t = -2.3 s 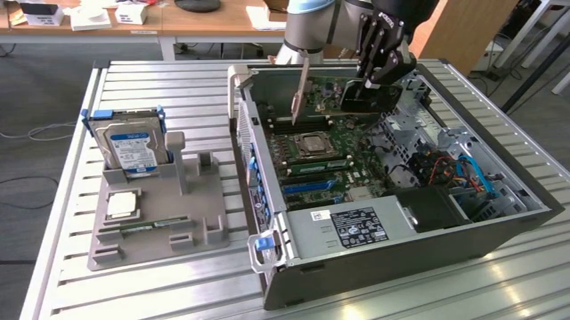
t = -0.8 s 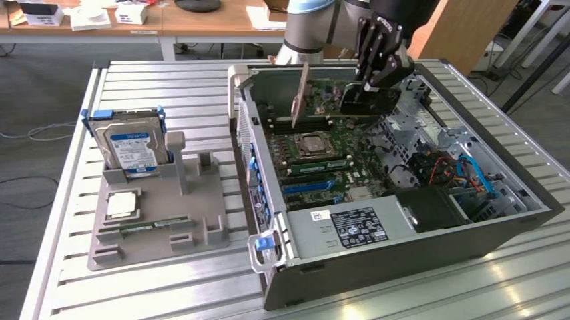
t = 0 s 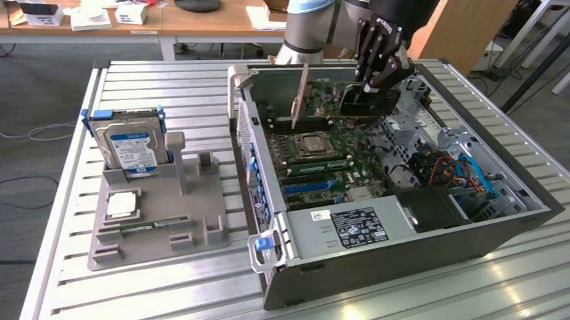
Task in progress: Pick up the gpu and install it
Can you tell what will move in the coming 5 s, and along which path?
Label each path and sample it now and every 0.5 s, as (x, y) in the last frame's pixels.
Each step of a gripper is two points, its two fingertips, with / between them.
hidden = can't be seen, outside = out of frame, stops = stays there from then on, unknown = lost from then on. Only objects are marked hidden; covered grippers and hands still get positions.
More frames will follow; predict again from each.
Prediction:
graphics card with metal bracket: (346, 100) (345, 101) (345, 102) (344, 104) (344, 105) (343, 106) (343, 108) (342, 109) (342, 110) stops
gripper: (356, 93)/(360, 100) (356, 94)/(360, 101) (356, 95)/(360, 102) (355, 96)/(359, 103) (355, 97)/(359, 104) (354, 99)/(358, 106) (354, 100)/(358, 107) (353, 102)/(357, 109) (353, 103)/(357, 110) stops

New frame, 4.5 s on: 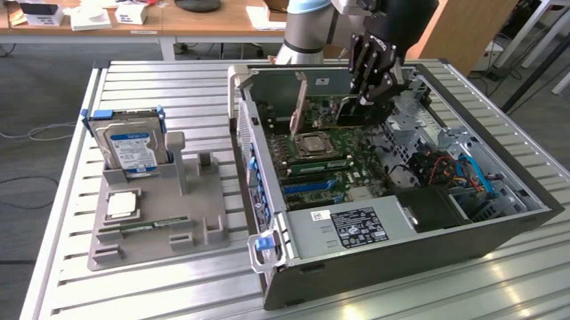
graphics card with metal bracket: (341, 112) (341, 113) (340, 115) (339, 117) (339, 119) (338, 121) (337, 124) (336, 126) (336, 128) (335, 131) (334, 134)
gripper: (352, 105)/(356, 112) (352, 106)/(356, 113) (351, 107)/(355, 115) (350, 109)/(355, 116) (350, 111)/(354, 119) (349, 114)/(353, 121) (348, 116)/(352, 123) (347, 118)/(351, 126) (346, 120)/(351, 127) (346, 122)/(350, 129) (345, 125)/(349, 132)

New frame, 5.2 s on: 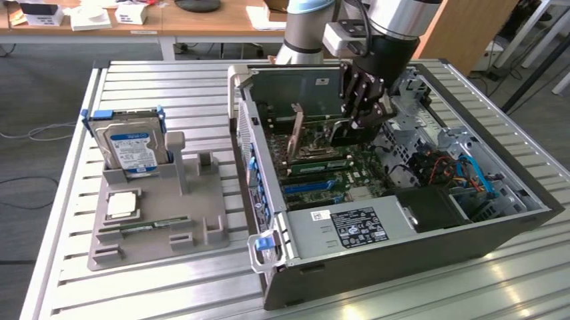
gripper: (344, 126)/(349, 133) (343, 130)/(347, 137) (342, 133)/(346, 140) (341, 135)/(345, 142) stops

